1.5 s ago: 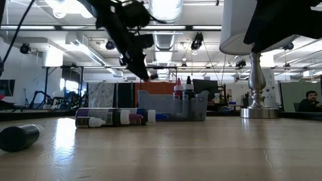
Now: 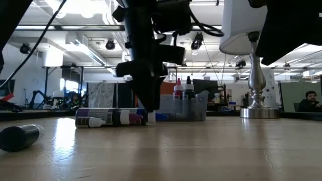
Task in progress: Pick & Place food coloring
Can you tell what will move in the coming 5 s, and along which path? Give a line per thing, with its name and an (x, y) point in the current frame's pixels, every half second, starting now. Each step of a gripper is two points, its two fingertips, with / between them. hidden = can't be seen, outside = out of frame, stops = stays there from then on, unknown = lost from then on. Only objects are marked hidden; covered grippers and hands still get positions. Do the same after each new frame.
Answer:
blue food coloring bottle: (138, 116) (140, 116) (142, 116) (174, 65) (187, 60) (196, 65) (203, 69) (202, 82) (199, 99) (194, 99) (191, 99)
robot's left gripper: (156, 108)/(152, 112) (156, 116)/(153, 119) (154, 120)/(152, 122) (189, 67)/(192, 64) (197, 37)/(202, 31) (205, 58)/(211, 54) (208, 54)/(214, 51) (206, 65)/(212, 62) (206, 83)/(212, 83) (195, 80)/(206, 81) (176, 63)/(187, 62)
robot's right gripper: (259, 57)/(263, 63) (259, 69)/(265, 74) (260, 70)/(265, 75) (258, 66)/(263, 71) (266, 31)/(270, 42) (225, 31)/(233, 41) (204, 36)/(224, 55) (207, 31)/(228, 50) (208, 39)/(228, 57) (211, 42)/(231, 58) (211, 42)/(228, 59)

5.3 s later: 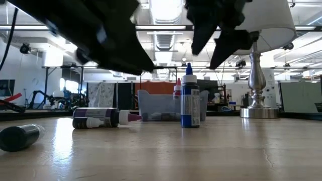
blue food coloring bottle: (190, 99) (190, 99) (190, 99) (191, 99) (191, 99) (180, 79) (160, 68) (153, 96) (146, 101) stops
robot's left gripper: (143, 71)/(154, 69) (129, 41)/(142, 19) outside outside outside outside outside outside outside outside outside
robot's right gripper: (195, 55)/(211, 68) (188, 64)/(203, 73) (182, 72)/(197, 80) (184, 77)/(196, 82) (188, 84)/(195, 88) (179, 67)/(184, 69) (161, 56)/(164, 57) (153, 88)/(156, 88) (144, 87)/(149, 88) (150, 59)/(153, 61) (121, 89)/(122, 90)

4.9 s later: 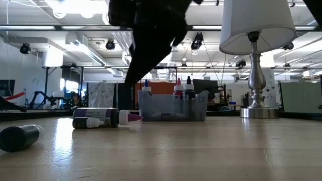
purple food coloring bottle: (105, 117) (105, 117) (105, 117) (105, 117) (105, 117) (105, 117) (110, 116) (149, 88) (229, 84) (295, 93) hidden
robot's right gripper: (127, 84)/(127, 86) (121, 110)/(126, 108) (120, 117)/(127, 115) (122, 122)/(128, 120) (122, 123)/(128, 121) (120, 121)/(126, 120) (127, 123)/(130, 122) (157, 86)/(157, 86) (251, 70)/(249, 72) (318, 68)/(315, 71) outside

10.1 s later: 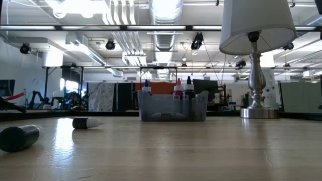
purple food coloring bottle: hidden hidden (176, 56) (163, 75) (153, 89) (153, 97) stops
robot's left gripper: outside outside outside outside outside (60, 3)/outside (59, 4)/outside (71, 52)/(74, 42) (90, 74)/(80, 69) (99, 102)/(92, 100) (98, 125)/(91, 127)
robot's right gripper: outside outside (207, 39)/(206, 41) (160, 59)/(161, 60) (155, 78)/(156, 78) (151, 87)/(153, 87) (159, 74)/(161, 75) (182, 38)/(175, 47) (233, 24)/(227, 37) (251, 50)/(248, 55) (254, 56)/(253, 61)

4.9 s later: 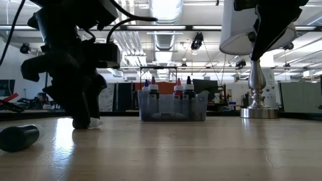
small black bottle with white cap: (87, 123) (105, 99) (128, 69) (170, 58) (169, 116) stops
small dark bottle with clear cap: (21, 137) (21, 137) (21, 137) (21, 137) (21, 137) (21, 137) (30, 137) (43, 136) (136, 80) (166, 99) (166, 115)
robot's left gripper: (98, 123)/(91, 125) (102, 125)/(99, 126) (133, 74)/(133, 74) (175, 50)/(176, 49) (160, 56)/(162, 54) (58, 10)/outside (59, 121)/(13, 133) (62, 134)/(39, 137) (122, 105)/(121, 105) (163, 60)/(164, 60) outside
robot's right gripper: (255, 56)/(253, 60) (254, 59)/(253, 62) (244, 38)/(247, 44) (238, 32)/(244, 39) (239, 34)/(245, 41) (242, 36)/(246, 42) (250, 38)/(252, 45) (250, 38)/(252, 45) (250, 39)/(253, 46) (248, 37)/(253, 44) (243, 33)/(249, 42)

